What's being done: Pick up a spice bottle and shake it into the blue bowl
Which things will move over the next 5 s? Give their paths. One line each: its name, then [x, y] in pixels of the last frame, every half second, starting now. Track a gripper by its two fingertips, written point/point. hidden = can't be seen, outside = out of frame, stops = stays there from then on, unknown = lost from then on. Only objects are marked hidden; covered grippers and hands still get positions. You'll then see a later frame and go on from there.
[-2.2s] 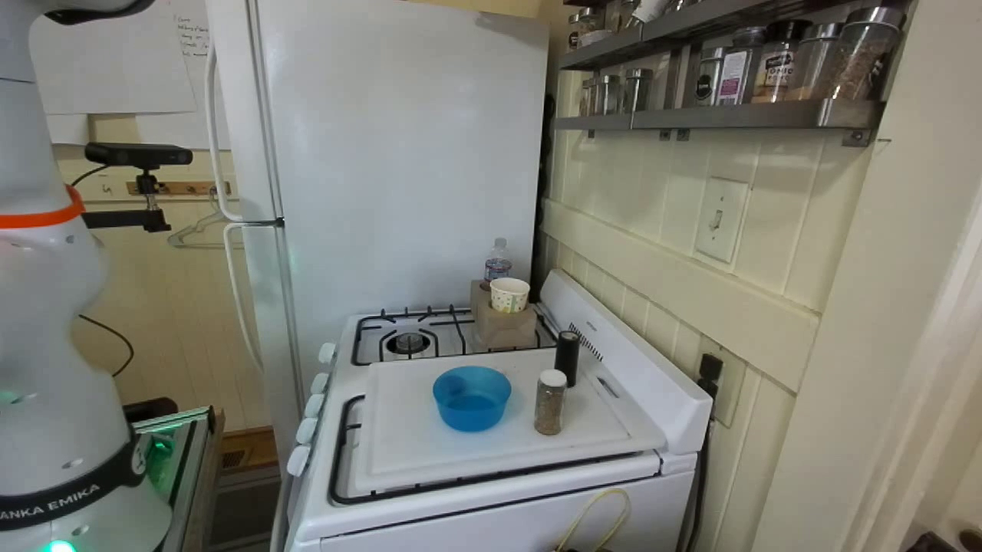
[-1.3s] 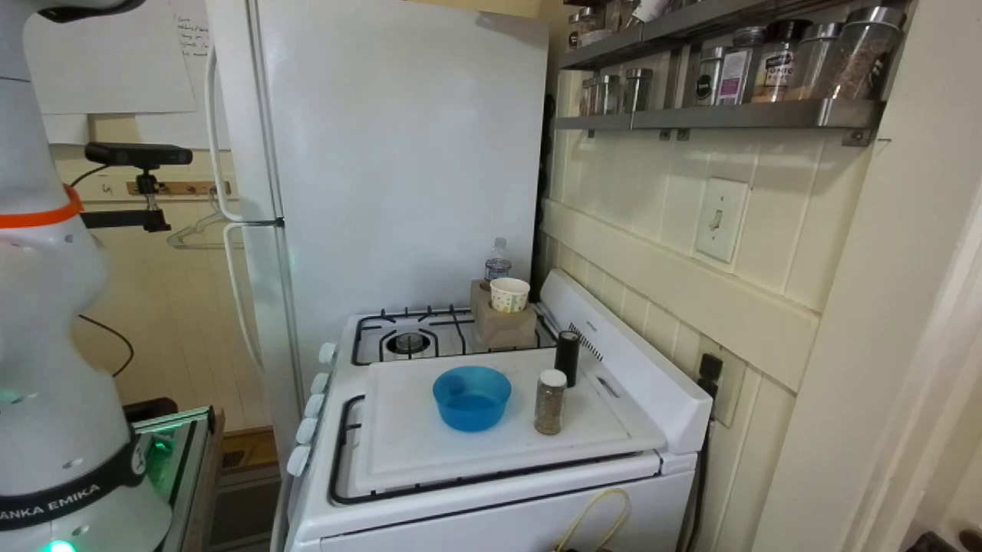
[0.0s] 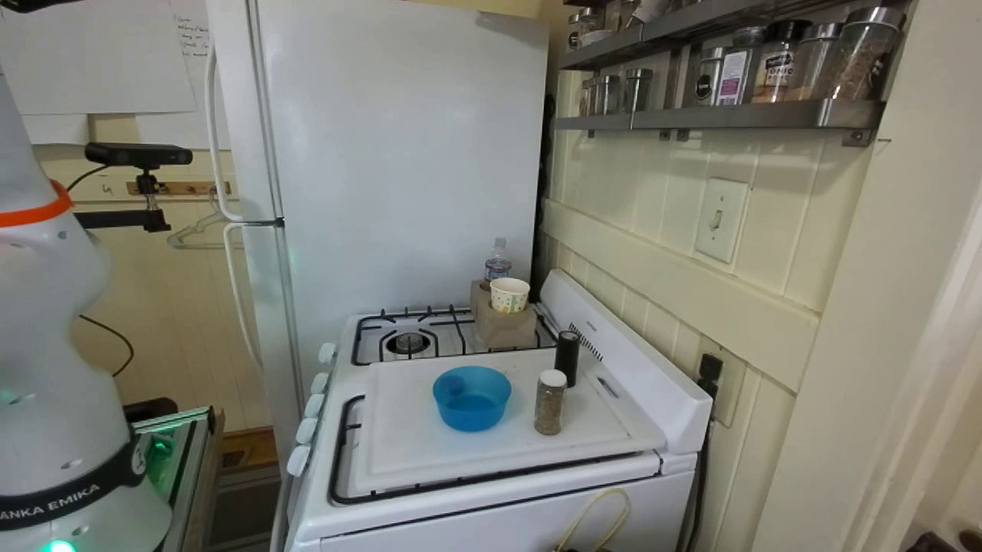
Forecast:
glass spice bottle with silver lid: hidden hidden [571, 37] [483, 126] [511, 176] [508, 175] [460, 203] [435, 238] [428, 257] [441, 250] [451, 257]
gripper: outside outside [587, 24]/[558, 48] [498, 121]/[468, 132] [531, 173]/[496, 178] [529, 170]/[494, 176] [472, 196]/[436, 198] [458, 240]/[421, 238] [450, 265]/[412, 258] [460, 252]/[422, 249] [471, 252]/[434, 251]

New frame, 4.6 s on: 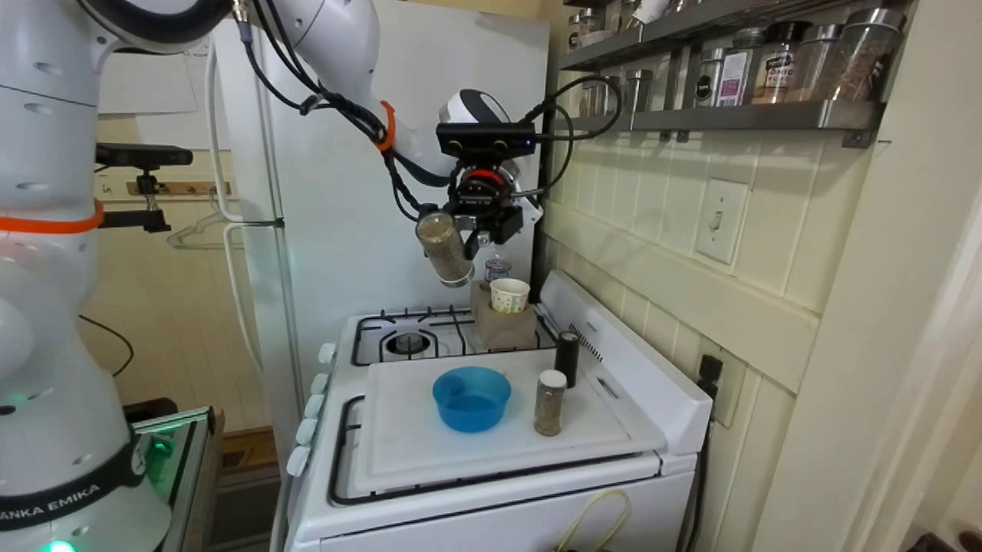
glass spice bottle with silver lid: [445, 248] [452, 259] [460, 270] [466, 281] [464, 284] [461, 286] [465, 290] [467, 289] [471, 282] [465, 279] [456, 269]
gripper: [468, 250]/[431, 249] [472, 253]/[436, 252] [492, 269]/[459, 270] [488, 282]/[455, 281] [486, 287]/[452, 284] [484, 289]/[450, 286] [486, 287]/[452, 284] [489, 295]/[455, 290] [493, 285]/[459, 281] [487, 282]/[454, 277] [469, 299]/[437, 294]

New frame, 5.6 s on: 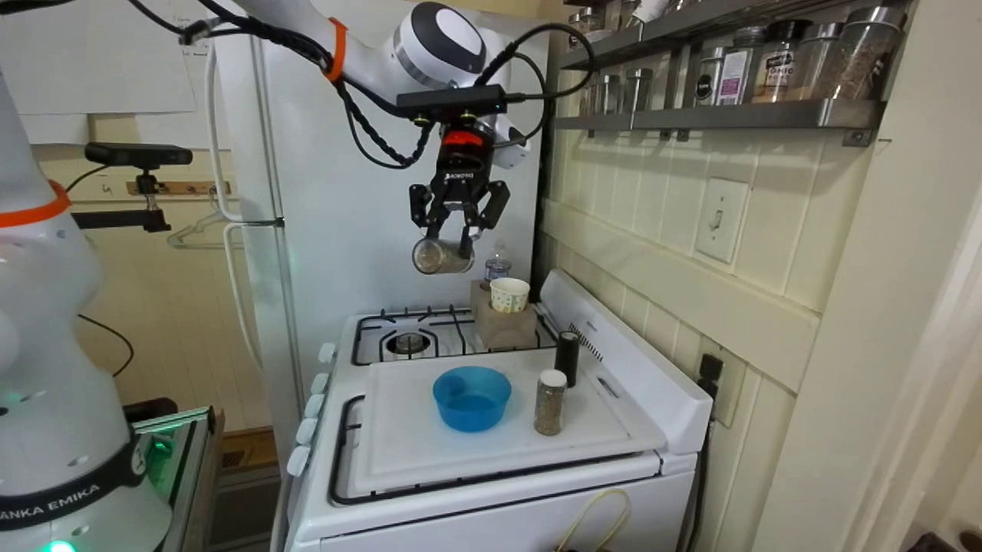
glass spice bottle with silver lid: [443, 256] [458, 226] [477, 224] [491, 144] [493, 117] [508, 88] [534, 40] [580, 6] [606, 8] hidden hidden
gripper: [464, 255]/[432, 256] [476, 217]/[445, 224] [496, 217]/[469, 223] [506, 129]/[481, 146] [510, 105]/[487, 123] [514, 89]/[491, 104] [547, 29]/[522, 41] outside outside outside outside

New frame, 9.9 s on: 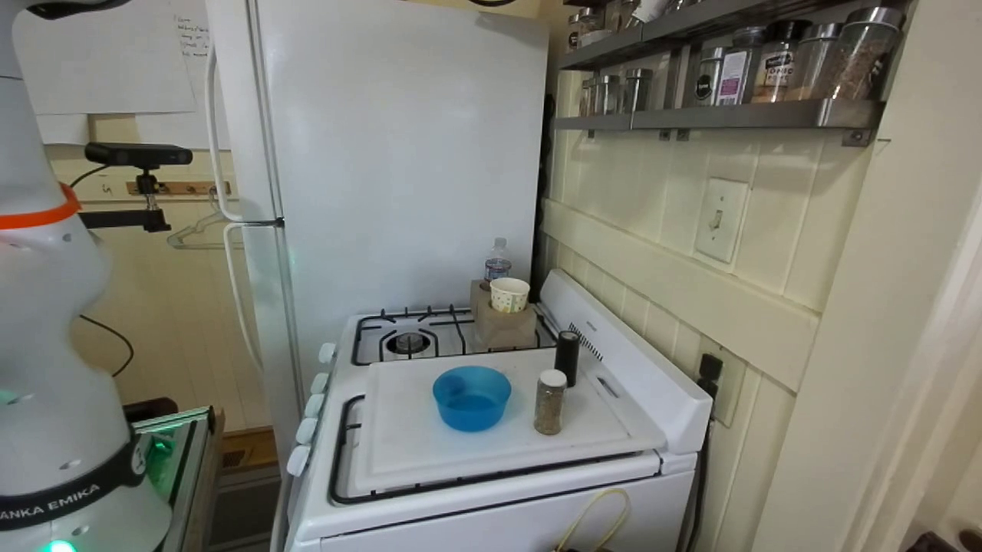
gripper: outside outside outside outside outside outside outside outside outside [560, 37]/[506, 32] [522, 64]/[471, 51]

